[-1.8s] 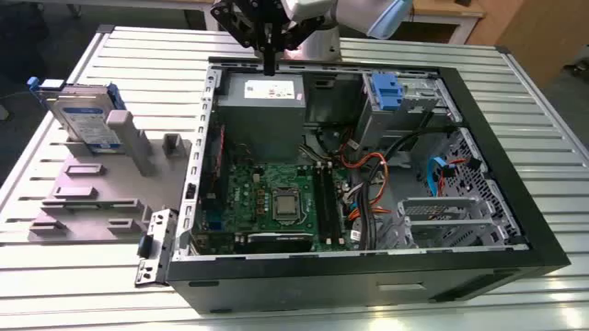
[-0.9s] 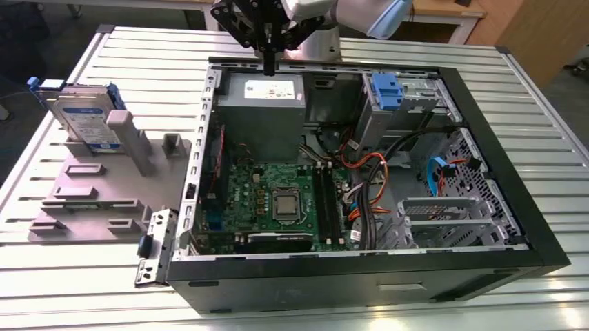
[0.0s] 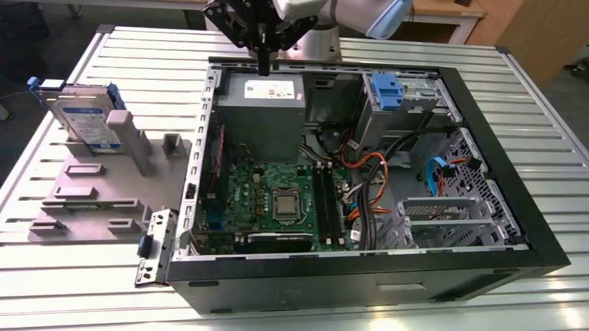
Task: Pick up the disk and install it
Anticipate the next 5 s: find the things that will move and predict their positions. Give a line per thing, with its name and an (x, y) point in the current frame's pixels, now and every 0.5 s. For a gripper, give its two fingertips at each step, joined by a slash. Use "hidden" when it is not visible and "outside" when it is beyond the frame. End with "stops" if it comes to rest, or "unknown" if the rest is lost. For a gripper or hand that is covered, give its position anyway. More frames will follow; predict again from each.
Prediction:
gripper: (271, 81)/(271, 81) (264, 81)/(263, 81) (256, 81)/(255, 81) (249, 81)/(249, 81) (246, 81)/(245, 81) (245, 81)/(245, 81) (245, 81)/(245, 81) (243, 81)/(242, 81) (234, 82)/(234, 82) (224, 82)/(223, 82) (212, 82)/(211, 82)

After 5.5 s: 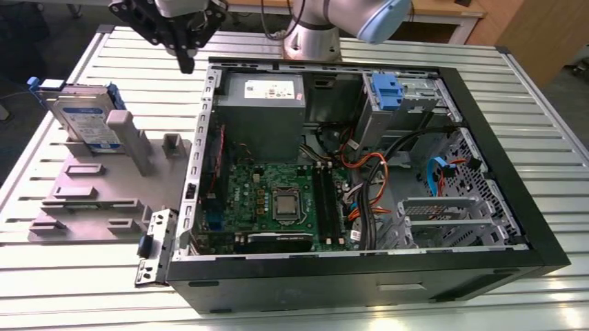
gripper: (198, 82)/(197, 82) (184, 83)/(184, 83) (173, 83)/(172, 83) (165, 83)/(165, 83) (164, 83)/(164, 83) (164, 83)/(164, 83) (162, 83)/(161, 83) (158, 83)/(157, 83) (153, 83)/(153, 83) (148, 84)/(148, 84) (144, 84)/(143, 84)

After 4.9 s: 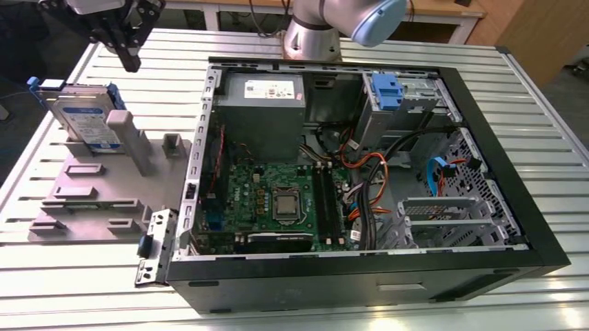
gripper: (145, 84)/(144, 84) (141, 84)/(140, 84) (139, 84)/(139, 84) (139, 84)/(139, 84) (138, 84)/(138, 84) (135, 85)/(134, 85) (130, 85)/(130, 85) (125, 86)/(125, 86) (121, 86)/(121, 86) (116, 86)/(116, 86) (112, 87)/(111, 87)

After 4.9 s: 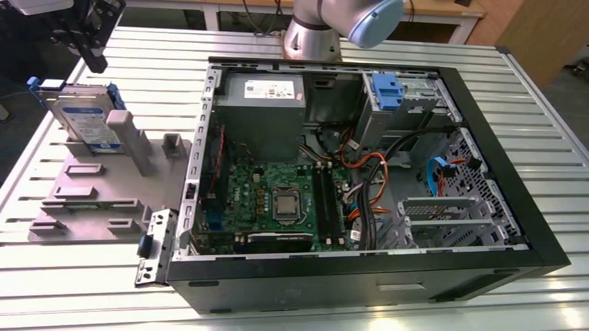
gripper: (113, 87)/(112, 87) (108, 87)/(107, 87) (101, 87)/(101, 87) (96, 87)/(96, 87) (92, 88)/(91, 88) (89, 89)/(88, 89) (87, 92)/(87, 92) (87, 95)/(86, 95) (84, 97)/(84, 97) stops

